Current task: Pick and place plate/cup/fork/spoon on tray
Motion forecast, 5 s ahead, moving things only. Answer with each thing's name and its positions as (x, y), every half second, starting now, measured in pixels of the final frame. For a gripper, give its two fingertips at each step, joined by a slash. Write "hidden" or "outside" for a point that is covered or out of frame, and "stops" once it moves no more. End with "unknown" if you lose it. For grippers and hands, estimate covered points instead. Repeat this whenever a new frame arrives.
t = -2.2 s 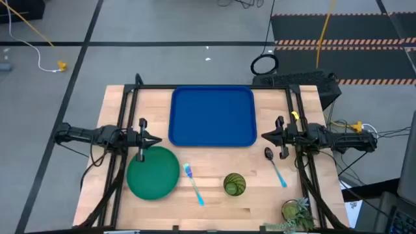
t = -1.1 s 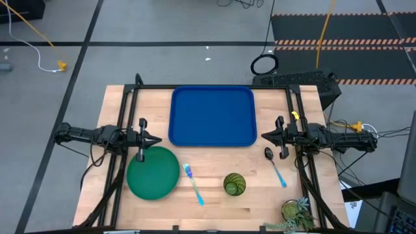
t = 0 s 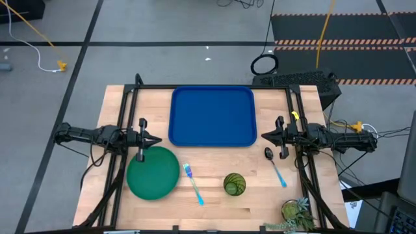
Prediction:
robot's left gripper: (162, 140)/(162, 141) (162, 140)/(162, 141) (162, 140)/(162, 141) (161, 138)/(161, 139) (152, 134)/(152, 135) (161, 140)/(161, 141) (180, 163)/(180, 165) (192, 179)/(191, 180) (196, 177)/(195, 178) stops
robot's right gripper: (261, 137)/(261, 137) (261, 137)/(261, 137) (261, 137)/(261, 137) (261, 137)/(261, 137) (261, 137)/(261, 137) (262, 135)/(262, 135) (262, 136)/(262, 136) (264, 139)/(264, 139) (250, 154)/(250, 154) (244, 181)/(244, 181) (244, 196)/(242, 188)

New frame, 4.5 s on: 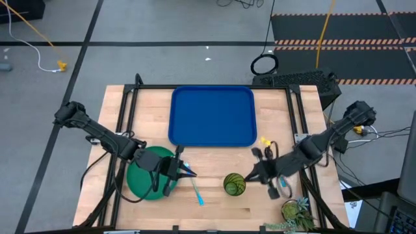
green translucent cup: (235, 185) (236, 183) (237, 182) (238, 180) (236, 180) (235, 181) (234, 180) (231, 177) (228, 176) (211, 156) (196, 116)
robot's left gripper: (197, 175)/(196, 176) (196, 176)/(196, 177) (196, 176)/(196, 177) (196, 176)/(196, 177) (210, 175)/(208, 180) (225, 179)/(221, 185) (229, 180)/(225, 185) (225, 185)/(224, 185) (220, 186)/(220, 186) (203, 164)/(203, 165) (193, 126)/(193, 126)
robot's right gripper: (244, 181)/(244, 181) (244, 196)/(242, 188) (242, 194)/(241, 190) (241, 191)/(240, 191) (238, 189)/(238, 189) (238, 190)/(238, 190) (239, 190)/(239, 190) (233, 189)/(232, 187) (235, 188)/(234, 178) (243, 172)/(245, 163) (240, 160)/(242, 152)

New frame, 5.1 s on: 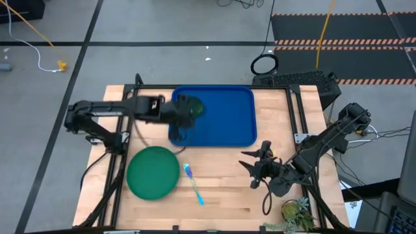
green translucent cup: (193, 108) (188, 100) (183, 92) (182, 90) (181, 88) stops
robot's left gripper: (192, 118)/(192, 118) (183, 96)/(183, 97) (181, 95)/(182, 95) (179, 90)/(179, 91) (180, 90)/(180, 90) (179, 89)/(179, 90) (181, 83)/(181, 87) (175, 95)/(175, 99) (170, 145)/(170, 150) (161, 187)/(160, 192) (155, 202)/(155, 208)

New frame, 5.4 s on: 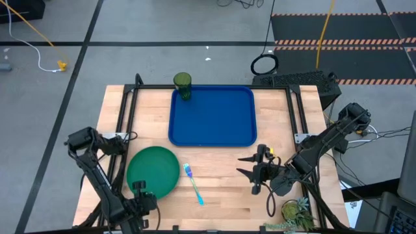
green plate: (153, 173) (153, 173) (153, 173) (160, 170) (174, 164) (186, 154) (192, 150) (196, 147) (200, 144) (206, 131) (209, 120)
robot's left gripper: (151, 199)/(152, 204) (150, 197)/(150, 202) (151, 198)/(151, 201) (154, 194)/(154, 194) (162, 190)/(162, 190) (172, 176)/(172, 176) (177, 173)/(177, 174) (180, 173)/(180, 173) (186, 160)/(184, 166) (184, 163)/(184, 172) (192, 173)/(192, 183)
robot's right gripper: (237, 168)/(239, 159) (237, 168)/(238, 160) (236, 169)/(238, 160) (229, 173)/(230, 164) (211, 181)/(211, 172) (205, 185)/(203, 177) (207, 181)/(205, 173) (210, 175)/(208, 170) (209, 168)/(209, 168) (210, 147)/(210, 147) (211, 137)/(211, 137)

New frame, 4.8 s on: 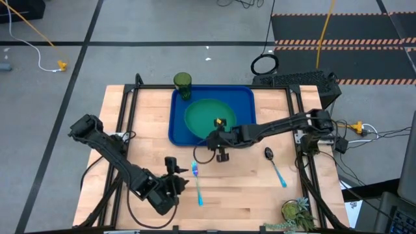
robot's left gripper: (188, 169)/(189, 179) (195, 173)/(195, 183) (197, 173)/(197, 183) (197, 172)/(197, 182) (198, 172)/(197, 182) (197, 173)/(197, 183) (197, 175)/(196, 185) (197, 174)/(196, 184) (197, 178)/(196, 188) (198, 192)/(195, 202) (201, 198)/(196, 206)
robot's right gripper: (211, 140)/(211, 139) (210, 136)/(210, 136) (209, 135)/(209, 135) (208, 135)/(208, 135) (208, 135)/(208, 135) (209, 135)/(208, 132) (209, 141)/(210, 137) (223, 158)/(225, 153) (243, 170)/(246, 164) (244, 182)/(247, 175) (239, 185)/(241, 178)

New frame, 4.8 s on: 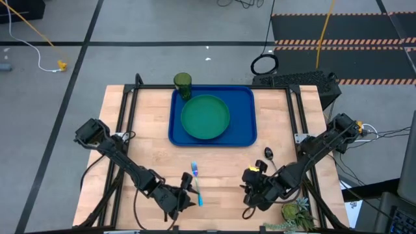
iridescent blue fork: (197, 183) (197, 183) (197, 183) (197, 183) (197, 183) (197, 183) (199, 181) (203, 175) (206, 172) (208, 168) (208, 168)
robot's left gripper: (199, 194)/(195, 204) (198, 195)/(194, 200) (201, 186)/(197, 190) (198, 178)/(194, 181) (199, 178)/(194, 180) (198, 176)/(194, 178) (197, 176)/(197, 176) (200, 171)/(200, 172) (204, 163)/(204, 163) (208, 162)/(208, 162) (208, 162)/(208, 163)
robot's right gripper: (240, 185)/(242, 178) (240, 188)/(242, 181) (242, 190)/(243, 183) (242, 190)/(243, 183) (242, 191)/(243, 183) (241, 192)/(242, 184) (231, 189)/(232, 181) (221, 170)/(224, 163) (214, 173)/(216, 166) (210, 167)/(214, 159) (211, 166)/(212, 162)

